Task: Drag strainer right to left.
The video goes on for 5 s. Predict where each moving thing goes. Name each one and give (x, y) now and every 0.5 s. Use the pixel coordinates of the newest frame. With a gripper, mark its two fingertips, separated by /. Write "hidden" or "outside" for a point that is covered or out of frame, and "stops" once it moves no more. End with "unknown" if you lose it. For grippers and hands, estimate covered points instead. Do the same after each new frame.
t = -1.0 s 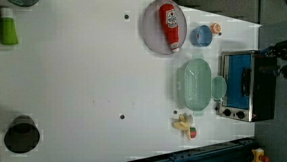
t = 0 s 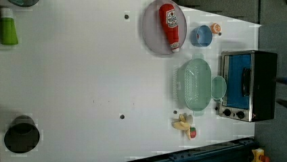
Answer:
green oval strainer: (195, 85) (195, 85) (195, 85) (194, 86) (189, 86) (176, 89) (164, 90) (151, 92) (134, 92) (124, 90) (115, 90)
black two-finger gripper: (274, 80)/(276, 101) (217, 83)/(221, 102) (188, 82)/(191, 101) (184, 81)/(186, 101) (179, 80)/(180, 101) (165, 82)/(166, 103) (152, 81)/(152, 103) (137, 82)/(137, 106) (120, 81)/(120, 106) (107, 80)/(108, 105) (96, 81)/(99, 106)

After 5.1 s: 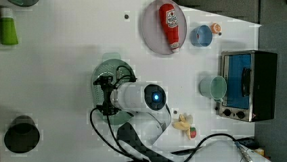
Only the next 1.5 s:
black two-finger gripper: (94, 83)/(98, 107) (105, 86)/(109, 110) (159, 59)/(166, 85) outside

